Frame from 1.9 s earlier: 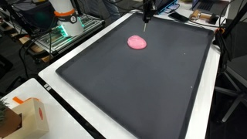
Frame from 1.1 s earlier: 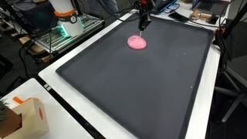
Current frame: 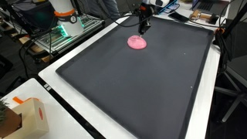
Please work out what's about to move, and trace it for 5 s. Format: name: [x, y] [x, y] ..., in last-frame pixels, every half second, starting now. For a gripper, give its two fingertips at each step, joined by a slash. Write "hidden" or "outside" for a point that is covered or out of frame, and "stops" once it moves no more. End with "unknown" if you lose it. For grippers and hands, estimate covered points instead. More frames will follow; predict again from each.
thin wooden stick: [141, 37] [141, 37] [142, 36] [144, 30] [145, 22] [146, 18] [146, 17] [147, 18] [142, 24] [140, 30] [139, 35]
gripper: [142, 34]/[141, 33] [142, 34]/[141, 33] [142, 34]/[142, 33] [145, 28]/[144, 27] [146, 18]/[145, 17] [146, 12]/[145, 11] [147, 12]/[146, 11] [147, 13]/[146, 12] [142, 21]/[142, 19] [138, 28]/[138, 26] [137, 32]/[137, 30]

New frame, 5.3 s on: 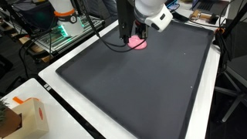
thin wooden stick: [140, 38] [144, 41] [147, 41] [148, 38] [149, 37] [150, 36] [151, 32] [150, 31] [148, 29] [146, 28] [143, 26]
gripper: [138, 35]/[138, 33] [142, 39]/[142, 37] [147, 39]/[147, 37] [149, 37]/[149, 35] [151, 36]/[151, 34] [151, 36]/[151, 34] [154, 30]/[153, 28] [155, 27]/[154, 26] [152, 25]/[151, 25] [148, 25]/[148, 24] [145, 23]/[145, 22]

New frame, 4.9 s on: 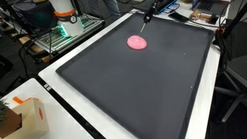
thin wooden stick: [144, 27] [142, 24] [143, 20] [144, 13] [146, 8] [146, 9] [144, 14] [140, 23] [137, 32] [136, 35] [136, 38]
gripper: [146, 23]/[146, 23] [144, 21]/[144, 21] [144, 17]/[144, 16] [146, 8]/[146, 7] [147, 3]/[147, 2] [147, 3]/[147, 2] [144, 12]/[144, 10] [137, 23]/[137, 21] [137, 30]/[136, 28] [136, 34]/[136, 32] [135, 37]/[135, 35]

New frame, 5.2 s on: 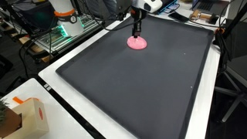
thin wooden stick: [136, 39] [135, 41] [136, 41] [136, 39] [137, 31] [139, 21] [140, 17] [140, 19] [139, 23] [133, 32] [132, 39]
gripper: [135, 38]/[135, 36] [135, 40]/[135, 38] [135, 40]/[135, 38] [136, 38]/[135, 37] [138, 28]/[138, 27] [140, 17]/[140, 16] [141, 12]/[141, 11] [141, 12]/[141, 11] [138, 20]/[138, 18] [133, 29]/[133, 27] [129, 36]/[129, 33]

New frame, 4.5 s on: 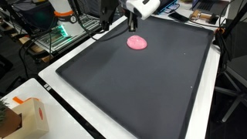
thin wooden stick: [132, 33] [132, 39] [131, 46] [137, 47] [144, 47] [148, 45] [150, 43] [151, 41] [152, 40] [153, 38] [154, 35]
gripper: [132, 29]/[132, 27] [129, 36]/[129, 34] [132, 41]/[132, 39] [138, 43]/[139, 40] [144, 42]/[145, 40] [148, 42]/[149, 40] [151, 41]/[151, 40] [153, 39]/[153, 37] [156, 36]/[155, 35] [156, 36]/[156, 35] [158, 33]/[157, 32]

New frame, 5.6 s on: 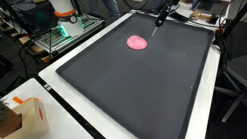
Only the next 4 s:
thin wooden stick: [155, 30] [149, 27] [145, 25] [141, 23] [141, 22] [142, 20] [143, 15] [147, 8] [149, 3]
gripper: [157, 27]/[157, 26] [152, 23]/[152, 23] [147, 21]/[147, 21] [144, 19]/[144, 19] [143, 18]/[144, 18] [143, 16]/[144, 16] [145, 10]/[146, 10] [148, 2]/[149, 2] outside

